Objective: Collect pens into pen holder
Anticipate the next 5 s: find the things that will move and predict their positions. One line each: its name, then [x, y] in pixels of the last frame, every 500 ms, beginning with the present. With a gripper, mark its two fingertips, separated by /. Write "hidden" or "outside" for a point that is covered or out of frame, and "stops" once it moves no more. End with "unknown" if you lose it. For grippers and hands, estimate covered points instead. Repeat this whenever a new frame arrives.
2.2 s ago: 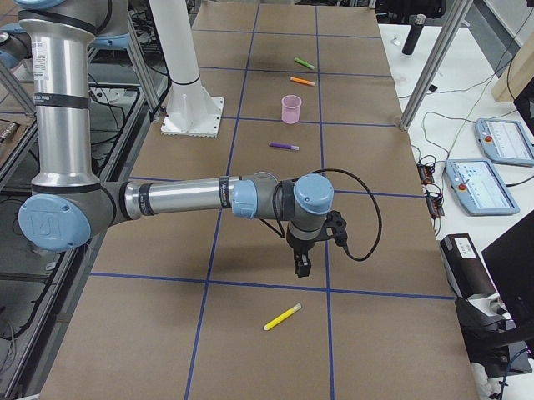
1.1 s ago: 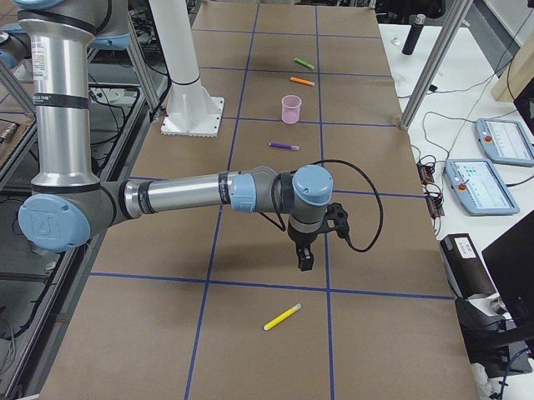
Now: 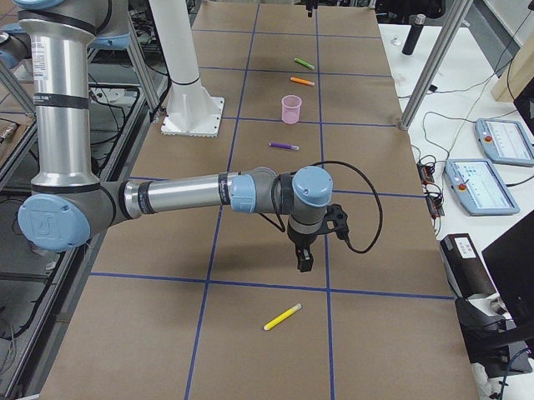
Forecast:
green pen: [304, 63] [304, 63] [304, 63] [304, 63] [304, 63] [304, 63] [304, 63] [305, 62] [307, 59] [312, 55] [325, 48]
robot's left gripper: [315, 12]/[310, 20] [309, 37]/[304, 45] [311, 52]/[305, 60] [311, 58]/[306, 66] [311, 60]/[305, 67] [309, 62]/[303, 70] [308, 64]/[303, 71] [307, 66]/[304, 71] [306, 67]/[305, 68] [315, 56]/[314, 58] [329, 50]/[329, 52]
robot's right gripper: [295, 238]/[301, 267] [295, 239]/[301, 268] [294, 242]/[299, 271] [292, 243]/[297, 272] [292, 244]/[297, 273] [293, 243]/[299, 272] [294, 243]/[300, 272] [294, 243]/[300, 271] [294, 242]/[300, 271] [294, 241]/[299, 270] [294, 260]/[301, 289]

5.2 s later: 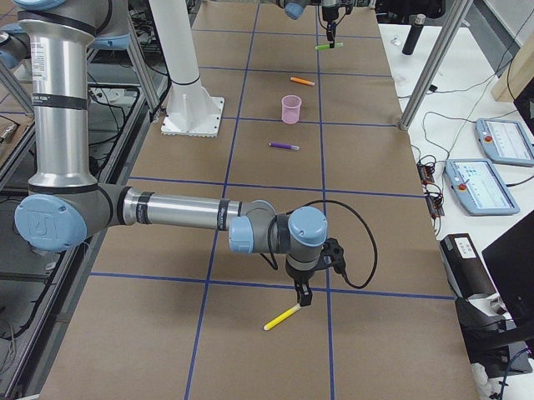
yellow pen: [282, 317] [282, 317] [282, 317] [282, 317] [282, 317] [282, 317] [282, 317] [283, 318] [288, 309] [295, 297] [304, 285]
robot's right gripper: [293, 272]/[301, 301] [283, 289]/[295, 317] [282, 297]/[298, 321] [288, 304]/[304, 325] [289, 303]/[301, 320] [288, 304]/[298, 319] [287, 307]/[295, 318] [289, 311]/[293, 316] [291, 309]/[294, 313] [301, 291]/[304, 295] [315, 276]/[318, 280]

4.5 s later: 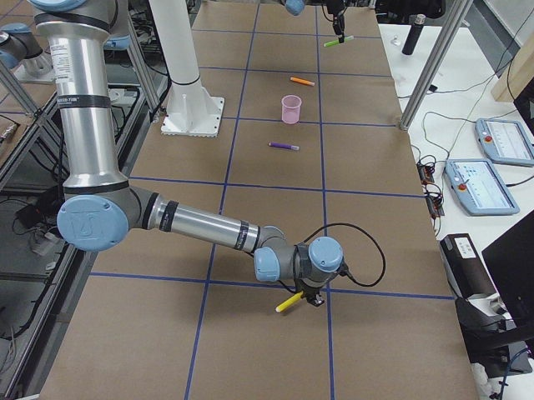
green pen: [338, 41] [328, 49] [319, 57] [308, 69] [300, 80] [299, 90] [294, 102] [291, 109] [291, 109] hidden hidden
yellow pen: [295, 298] [303, 286] [311, 274] [314, 265] [316, 255] [318, 243] [321, 225] [327, 200] [339, 163] [337, 138] [329, 119]
robot's left gripper: [342, 45]/[341, 46] [338, 49]/[337, 50] [324, 58]/[323, 59] [308, 71]/[308, 71] [305, 82]/[304, 82] [305, 91]/[304, 92] [302, 95]/[302, 95] [299, 88]/[296, 92] [307, 68]/[305, 74] [315, 62]/[312, 71] [318, 70]/[314, 80]
robot's right gripper: [300, 293]/[303, 297] [314, 276]/[317, 281] [321, 268]/[323, 273] [324, 258]/[326, 263] [326, 252]/[328, 257] [326, 240]/[328, 245] [329, 226]/[331, 231] [334, 194]/[336, 199] [346, 157]/[349, 161] [348, 126]/[350, 130] [335, 111]/[337, 114]

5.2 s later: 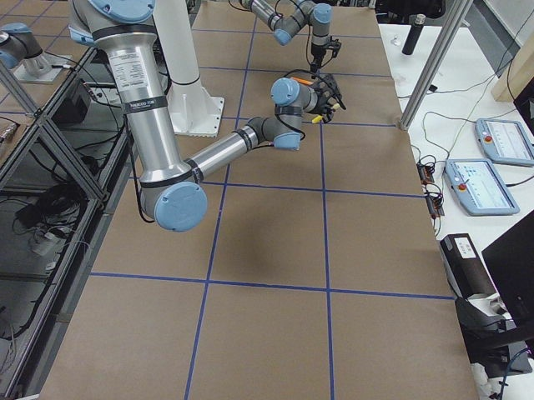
orange pen: [302, 81] hidden hidden hidden hidden hidden hidden hidden [310, 62] stops
yellow pen: [326, 113] [323, 107] [320, 101] [320, 99] [320, 98] [319, 96] [319, 92] [315, 87] [309, 84] [302, 94] [295, 103]
robot's left gripper: [318, 71]/[313, 81] [318, 75]/[312, 83] [315, 79]/[309, 87] [312, 81]/[307, 89] [310, 82]/[306, 88] [307, 83]/[306, 85] [305, 79]/[304, 80] [312, 68]/[311, 69] [314, 64]/[313, 66] stops
robot's right gripper: [332, 107]/[334, 111] [327, 97]/[329, 101] [326, 94]/[327, 98] [325, 93]/[327, 97] [325, 91]/[327, 95] [325, 91]/[327, 95] [325, 89]/[327, 92] [320, 77]/[322, 80] [312, 80]/[313, 83] [302, 86]/[303, 89] [298, 86]/[301, 92]

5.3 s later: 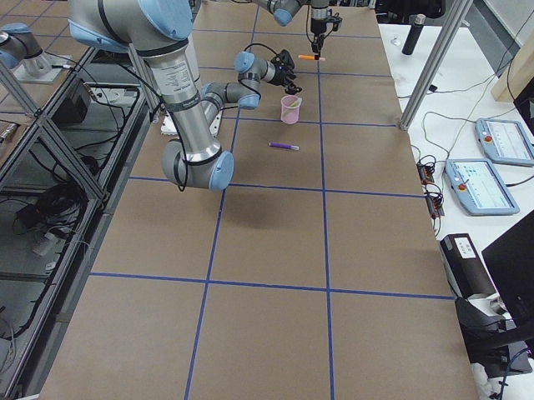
orange pen: [311, 57] [310, 62] [309, 67] [308, 72] hidden hidden hidden hidden hidden hidden hidden
robot's left gripper: [318, 61]/[317, 62] [326, 53]/[326, 54] [325, 56]/[325, 57] [312, 73]/[311, 73] [308, 84]/[308, 84] [309, 90]/[309, 90] [304, 95]/[304, 95] [303, 93]/[299, 92] [312, 77]/[309, 77] [323, 55]/[324, 58] [324, 53]/[325, 56]
robot's right gripper: [296, 80]/[301, 90] [296, 89]/[299, 104] [292, 108]/[293, 122] [288, 115]/[286, 129] [286, 119]/[284, 133] [286, 119]/[284, 134] [286, 119]/[284, 133] [287, 118]/[285, 133] [287, 121]/[284, 135] [284, 129]/[282, 142] [287, 138]/[285, 152]

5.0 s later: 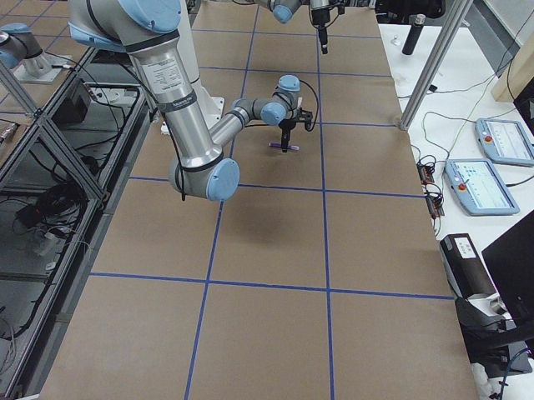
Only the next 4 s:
purple pen: [284, 146] [284, 146] [284, 146] [284, 146] [284, 146] [284, 146] [285, 145] [290, 135] [305, 106]
robot's right gripper: [287, 138]/[285, 152] [289, 140]/[287, 152] [289, 144]/[288, 153] [290, 143]/[289, 151] [291, 143]/[289, 150] [290, 145]/[289, 151] [290, 146]/[289, 151] [295, 140]/[294, 143] [313, 106]/[313, 109]

